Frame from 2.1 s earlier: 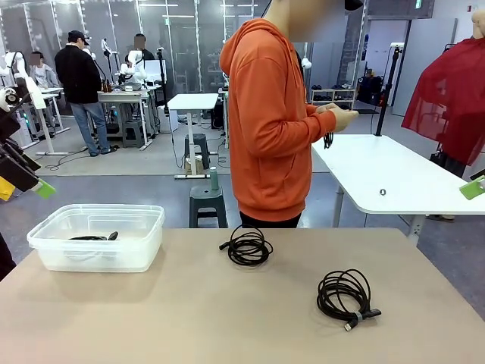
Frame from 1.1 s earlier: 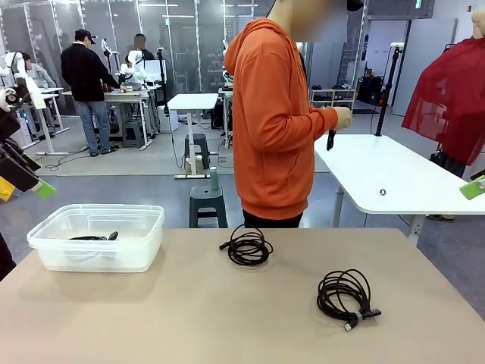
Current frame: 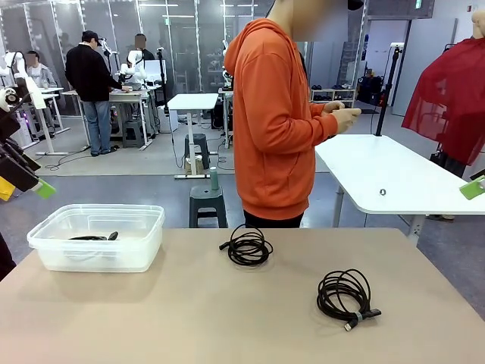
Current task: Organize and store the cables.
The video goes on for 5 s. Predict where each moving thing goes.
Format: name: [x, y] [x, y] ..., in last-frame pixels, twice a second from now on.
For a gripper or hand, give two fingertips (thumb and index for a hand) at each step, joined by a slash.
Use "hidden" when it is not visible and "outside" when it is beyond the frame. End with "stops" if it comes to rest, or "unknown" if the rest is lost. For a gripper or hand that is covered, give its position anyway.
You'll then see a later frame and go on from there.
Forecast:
coiled black power cord: [328, 123] [327, 125] [325, 127] [324, 130] [321, 133] [322, 135] [326, 135] [332, 133] [334, 132] [334, 130] [334, 126]
hand on the left: [349, 110]/[361, 111] [348, 109]/[358, 111] [346, 109]/[355, 111] [345, 108]/[352, 111] [338, 111]/[344, 115] [337, 116]/[343, 120] [349, 113]/[358, 114] [339, 117]/[346, 121] [341, 120]/[350, 126] [341, 118]/[350, 121] [346, 116]/[355, 117]
hand on the right: [336, 103]/[344, 106] [333, 104]/[341, 107] [330, 105]/[338, 108] [327, 105]/[335, 108] [326, 109]/[333, 113] [324, 113]/[333, 115] [327, 114]/[336, 117] [327, 114]/[337, 115] stops

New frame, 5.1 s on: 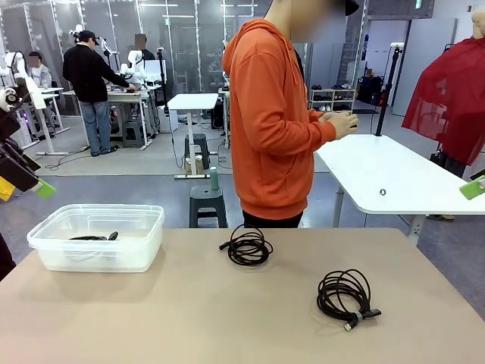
coiled black power cord: [333, 126] [333, 125] [333, 125] [333, 126] [333, 127] [330, 133] [319, 145] [310, 154] [301, 165] [293, 188] [306, 207]
hand on the left: [347, 115]/[357, 117] [350, 114]/[359, 118] [348, 113]/[358, 117] [346, 114]/[355, 118] [345, 114]/[353, 119] [343, 121]/[349, 126] [336, 138]/[347, 141] [314, 151]/[319, 157] [289, 165]/[288, 174] [277, 189]/[280, 193] [278, 199]/[280, 202]
hand on the right: [331, 113]/[342, 114] [332, 112]/[341, 113] [332, 113]/[341, 113] [331, 114]/[340, 114] [331, 114]/[340, 116] [328, 120]/[337, 123] [321, 136]/[325, 149] [319, 148]/[313, 158] [315, 159]/[302, 166] [302, 177]/[293, 183] [304, 190]/[300, 197]

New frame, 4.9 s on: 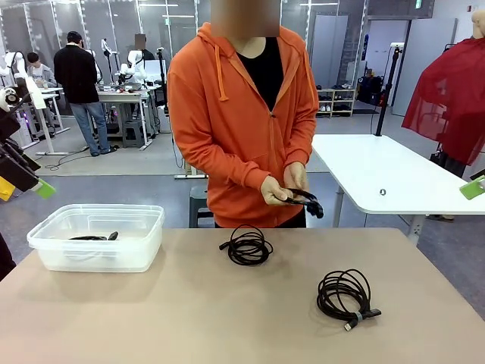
coiled black power cord: [302, 201] [321, 229] [341, 257] [345, 262] stops
coiled thin black cable: [248, 247] [248, 247] [248, 247] [248, 247] [248, 247] [248, 247] [248, 247] [248, 247] [246, 245] [242, 239] [233, 220]
hand on the left: [287, 196]/[290, 199] [240, 207]/[240, 212] [192, 218]/[190, 224] [204, 220]/[200, 226] [232, 221]/[225, 226] [242, 217]/[236, 222] [232, 213]/[228, 219] [234, 212]/[231, 221] [242, 211]/[242, 219] [242, 225]/[249, 231] [242, 215]/[237, 221]
hand on the right: [299, 185]/[293, 191] [326, 209]/[331, 218] [354, 234]/[370, 246] [349, 230]/[360, 241] [336, 220]/[339, 229] [323, 212]/[321, 220] [310, 209]/[309, 217] [299, 207]/[298, 216] [293, 203]/[293, 212] [293, 202]/[293, 210] [299, 207]/[298, 215]
robot's right gripper: [475, 183]/[465, 193] [475, 183]/[465, 193] [475, 183]/[465, 193] [475, 183]/[465, 193] [475, 183]/[465, 193] [475, 183]/[465, 193] [457, 182]/[449, 197] [433, 180]/[428, 198] [402, 187]/[402, 208] [391, 189]/[397, 212] [392, 190]/[398, 212]

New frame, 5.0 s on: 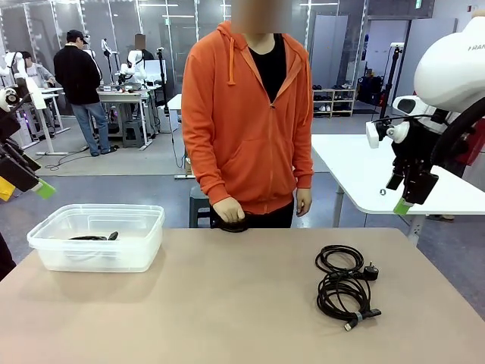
coiled black power cord: [345, 262] [345, 262] [345, 262] [345, 262] [345, 262] [345, 262] [345, 262] [345, 262] [344, 262] [344, 258] [345, 243]
coiled thin black cable: [233, 220] [228, 220] [223, 219] [227, 219] [236, 219] [234, 220] [225, 220] [225, 208] [244, 172] [244, 152] [263, 143]
hand on the left: [242, 215]/[237, 221] [239, 217]/[233, 221] [236, 219]/[228, 221] [242, 217]/[234, 221] [253, 215]/[244, 220] [251, 216]/[241, 221] [242, 217]/[233, 222] [238, 199]/[229, 208] [247, 149]/[240, 163] [248, 134]/[240, 146] [263, 131]/[258, 143]
hand on the right: [299, 207]/[298, 215] [318, 194]/[322, 201] [337, 181]/[346, 186] outside outside outside [309, 177]/[310, 184] [280, 165]/[278, 170] [255, 150]/[253, 154] [251, 134]/[251, 140] [275, 127]/[269, 140]
robot's right gripper: [392, 190]/[398, 212] [375, 209]/[386, 230] [365, 220]/[378, 242] [357, 231]/[369, 253] [349, 243]/[360, 264] [344, 252]/[354, 274] [343, 259]/[353, 280] [344, 266]/[351, 281] [345, 271]/[348, 278] [346, 271]/[348, 276] [349, 255]/[351, 259]

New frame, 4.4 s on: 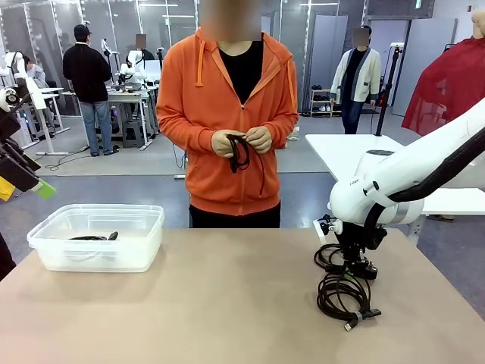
coiled black power cord: [343, 261] [344, 246] [346, 231] [329, 226] [294, 240] [261, 271] [254, 282] [253, 287] stops
coiled thin black cable: [240, 154] [260, 145] [279, 136] [295, 136] [283, 135] [268, 131] [243, 134] [238, 132] [247, 125] [259, 119] [271, 114]
hand on the left: [245, 135]/[236, 147] [260, 132]/[255, 144] [275, 129]/[273, 140] [289, 130]/[287, 141] [276, 132]/[274, 143] [262, 127]/[259, 135] [234, 131]/[236, 141] [227, 125]/[233, 138] [230, 114]/[240, 131] [247, 113]/[253, 128] [264, 112]/[267, 125]
hand on the right: [246, 136]/[247, 140] [270, 128]/[266, 140] [294, 121]/[284, 140] [314, 124]/[305, 140] outside [292, 113]/[277, 125] [258, 112]/[249, 125] [253, 117]/[244, 130] [266, 122]/[250, 134] [272, 119]/[258, 130] [279, 116]/[267, 125]
robot's right gripper: [346, 271]/[348, 277] [348, 261]/[350, 266] [347, 235]/[348, 240] [329, 229]/[330, 233] [292, 245]/[292, 250] [263, 273]/[263, 279] [251, 288]/[251, 294] [250, 287]/[250, 302] [252, 274]/[250, 295] [276, 245]/[273, 268] [334, 212]/[329, 232]

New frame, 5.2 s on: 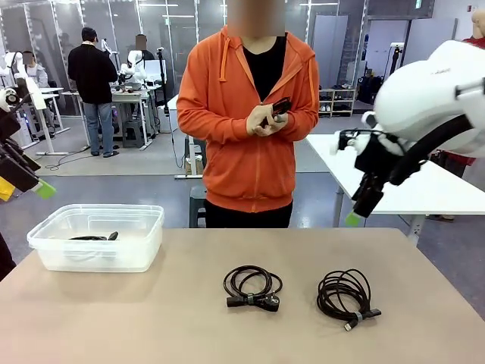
coiled thin black cable: [276, 111] [276, 110] [276, 109] [275, 108] [268, 108] [268, 107] [266, 110] [261, 121] [257, 126] stops
hand on the left: [271, 112]/[272, 124] [270, 117]/[271, 126] [268, 123]/[270, 129] [266, 127]/[269, 131] [264, 128]/[268, 132] [267, 119]/[271, 129] [264, 116]/[267, 126] [259, 119]/[259, 126] [257, 116]/[255, 123] [257, 111]/[255, 118] [261, 109]/[260, 116]
hand on the right: [282, 115]/[270, 124] [284, 111]/[272, 118] [285, 107]/[274, 112] [285, 103]/[275, 108] [280, 101]/[269, 107] [284, 97]/[273, 104] [282, 99]/[270, 104] [274, 111]/[262, 118] [269, 115]/[258, 122] [268, 110]/[258, 117] [271, 108]/[263, 116]
robot's left gripper: [48, 196]/[37, 172] [48, 196]/[37, 172] [48, 196]/[37, 172] [48, 196]/[37, 172] [70, 203]/[60, 178] [117, 218]/[110, 192] [153, 237]/[148, 210] [187, 262]/[184, 233] [216, 278]/[214, 248] [226, 281]/[226, 252] [234, 290]/[234, 262]
robot's right gripper: [355, 202]/[349, 223] [393, 194]/[384, 212] [408, 195]/[401, 211] [418, 194]/[414, 210] stops

